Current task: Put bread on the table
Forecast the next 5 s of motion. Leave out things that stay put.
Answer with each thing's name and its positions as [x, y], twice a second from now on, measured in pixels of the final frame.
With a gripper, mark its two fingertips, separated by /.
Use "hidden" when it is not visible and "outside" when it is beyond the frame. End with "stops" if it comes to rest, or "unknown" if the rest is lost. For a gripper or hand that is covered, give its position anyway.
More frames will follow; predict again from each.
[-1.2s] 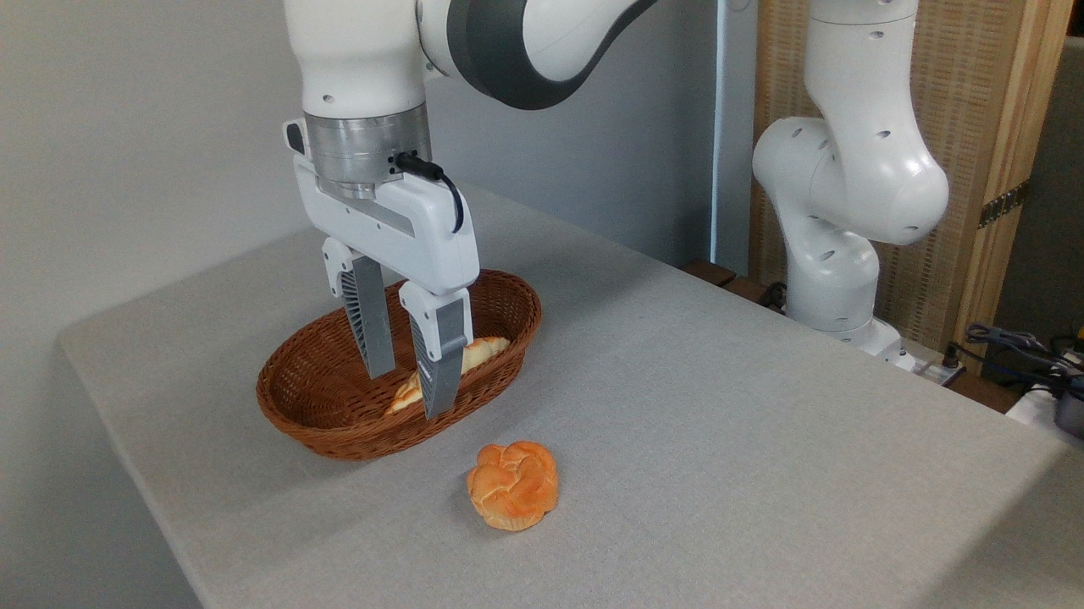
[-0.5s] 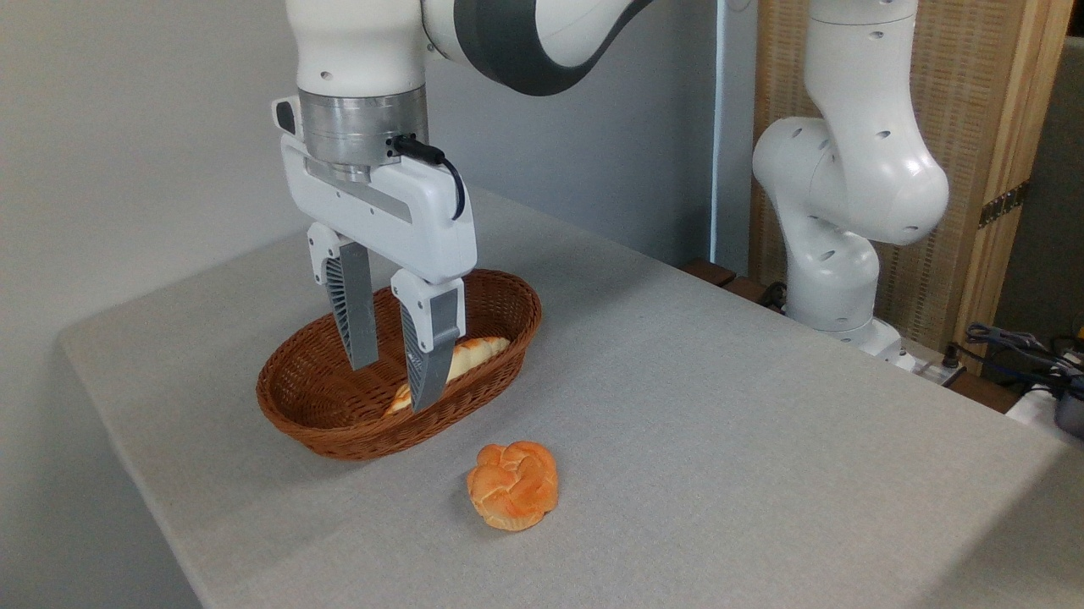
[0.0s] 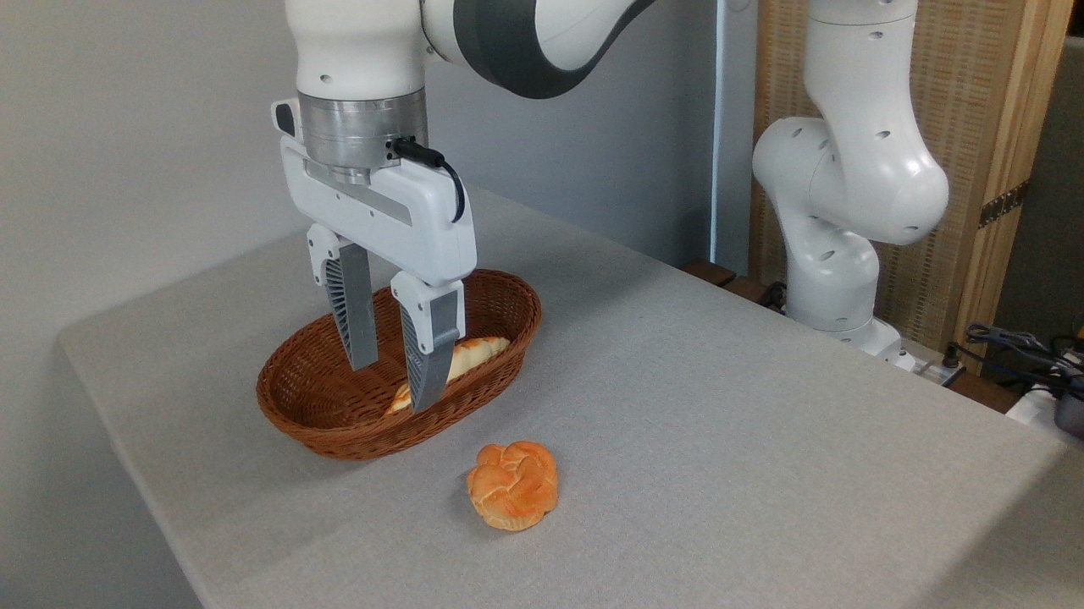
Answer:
long braided bread loaf: [447, 382] [447, 382] [447, 382] [447, 382] [445, 382] [441, 382] [435, 380] [432, 377] [423, 367] [409, 349] [432, 373]
robot gripper: [364, 365]/[423, 408] [394, 360]/[451, 401] [414, 330]/[459, 365] [423, 326]/[466, 360] [421, 334]/[463, 368] [408, 342]/[450, 377] [411, 349]/[440, 372] [417, 355]/[434, 366] [412, 343]/[427, 353] [403, 323]/[417, 333] [425, 343]/[441, 355]

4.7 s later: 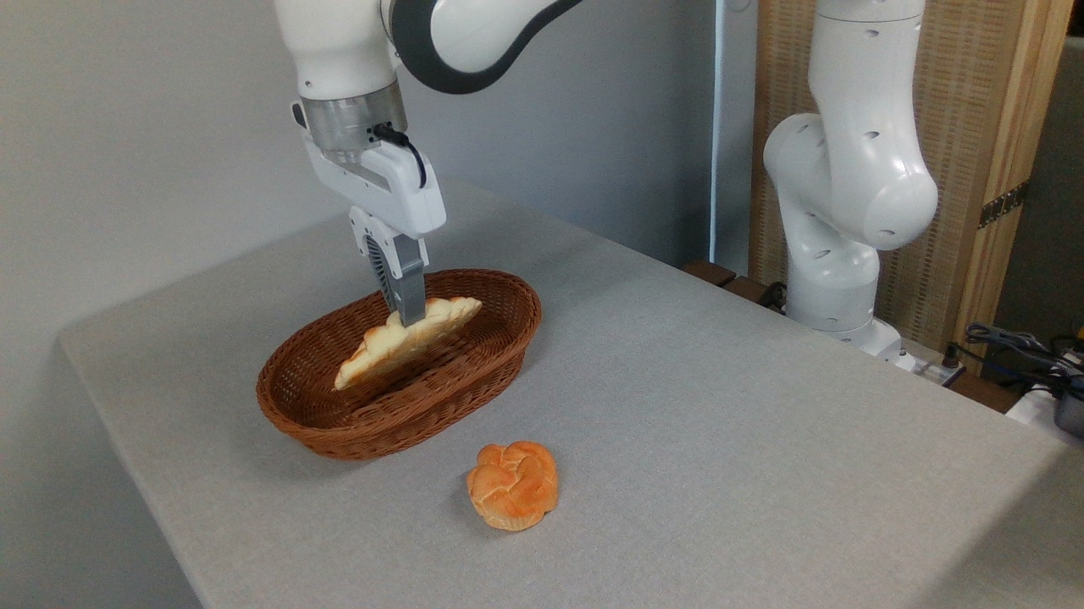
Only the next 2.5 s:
long braided bread loaf: [403, 342] [451, 394] [503, 430] [527, 442] stops
robot gripper: [400, 315]/[413, 325] [442, 362]/[459, 376] [495, 403]/[512, 414] [484, 396]/[532, 431] [440, 376]/[490, 414] [396, 355]/[449, 396]

